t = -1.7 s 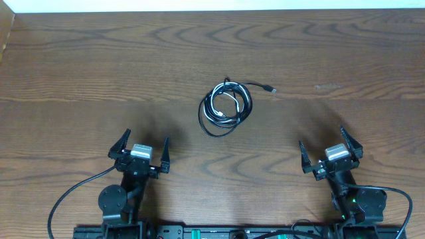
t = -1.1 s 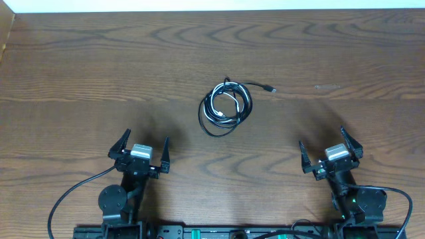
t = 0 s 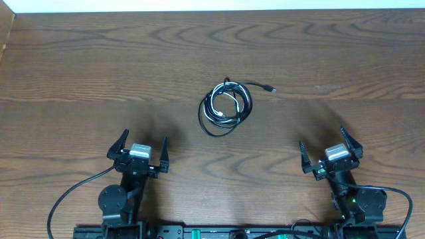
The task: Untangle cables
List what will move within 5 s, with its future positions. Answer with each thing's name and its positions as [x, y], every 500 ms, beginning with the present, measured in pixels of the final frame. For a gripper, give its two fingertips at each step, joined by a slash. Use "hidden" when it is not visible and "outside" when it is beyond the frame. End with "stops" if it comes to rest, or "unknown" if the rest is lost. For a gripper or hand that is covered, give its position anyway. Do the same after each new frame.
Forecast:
robot's left gripper: [132, 131]/[167, 139] [134, 132]/[168, 140] [135, 131]/[170, 139] [132, 113]/[167, 121] [138, 106]/[172, 116] [138, 106]/[172, 116] [139, 111]/[171, 116] [139, 101]/[172, 107] [142, 107]/[174, 111] [141, 105]/[173, 109] [139, 96]/[172, 101]

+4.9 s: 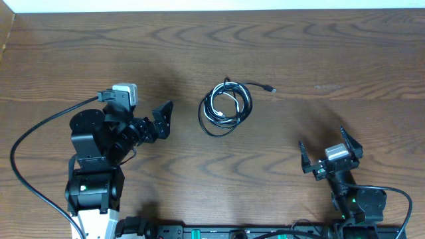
robot's left gripper: [140, 99]/[172, 104] [137, 91]/[171, 97] [137, 91]/[171, 97] [137, 91]/[171, 97] [137, 91]/[171, 97] [137, 91]/[171, 97] [140, 92]/[172, 96] stops

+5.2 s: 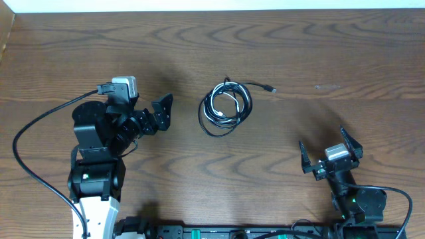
robot's left gripper: [140, 94]/[172, 97] [139, 90]/[171, 92] [140, 90]/[171, 92] [140, 89]/[171, 91] [140, 85]/[169, 86] [135, 71]/[165, 68] [154, 66]/[182, 66] [154, 62]/[181, 62] [163, 64]/[195, 66] [190, 93]/[214, 96] [200, 101]/[217, 103]

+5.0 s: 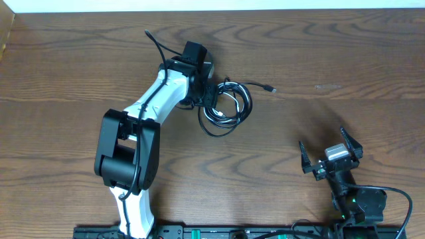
black cable: [229, 106] [229, 106] [230, 107] [231, 107] [231, 92] [235, 64] [238, 67] [241, 72] [246, 75] [253, 70] [280, 109]
white cable: [226, 102] [226, 102] [226, 103] [226, 103] [228, 88] [235, 58] [239, 60] [243, 67] [248, 70] [258, 69] [282, 100]
robot's left gripper: [200, 101]/[217, 103] [206, 100]/[219, 103] [202, 99]/[216, 102] [209, 105]/[210, 105] [212, 73]/[214, 73] [220, 49]/[221, 49] [226, 51]/[227, 51] [231, 56]/[232, 56] [238, 60]/[239, 60] [241, 46]/[242, 46] [201, 41]/[202, 41]
robot's right gripper: [301, 141]/[338, 127] [301, 141]/[338, 127] [301, 141]/[337, 127] [299, 142]/[335, 127] [297, 133]/[333, 115] [288, 77]/[317, 57] [263, 64]/[278, 49] [259, 64]/[275, 61] [262, 71]/[272, 70] [271, 79]/[271, 79] [290, 103]/[290, 103]

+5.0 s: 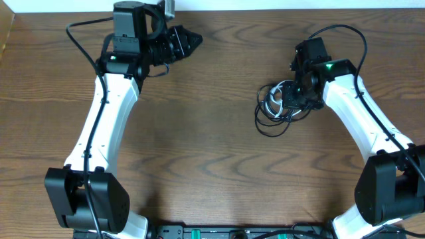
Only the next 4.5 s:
black cable: [280, 109] [260, 109] [254, 108] [251, 108] [252, 108] [257, 114] [243, 110] [236, 108] stops
white cable: [282, 100] [260, 100] [249, 100] [242, 100] [242, 100] [249, 105] [240, 101] [234, 97] stops
robot's left gripper: [201, 41]/[202, 41] [207, 57]/[208, 57] [202, 55]/[203, 55] [204, 78]/[205, 77] [215, 95]/[223, 93] [230, 104]/[231, 104] [227, 94]/[228, 94] [232, 65]/[233, 65] [213, 85]/[228, 79] [220, 89]/[222, 89]
robot's right gripper: [290, 103]/[290, 103] [268, 101]/[269, 101] [249, 97]/[266, 93] [254, 82]/[275, 78] [271, 75]/[291, 75] [272, 75]/[293, 75] [269, 75]/[289, 74] [258, 71]/[274, 70] [294, 64]/[318, 69] [288, 66]/[313, 70]

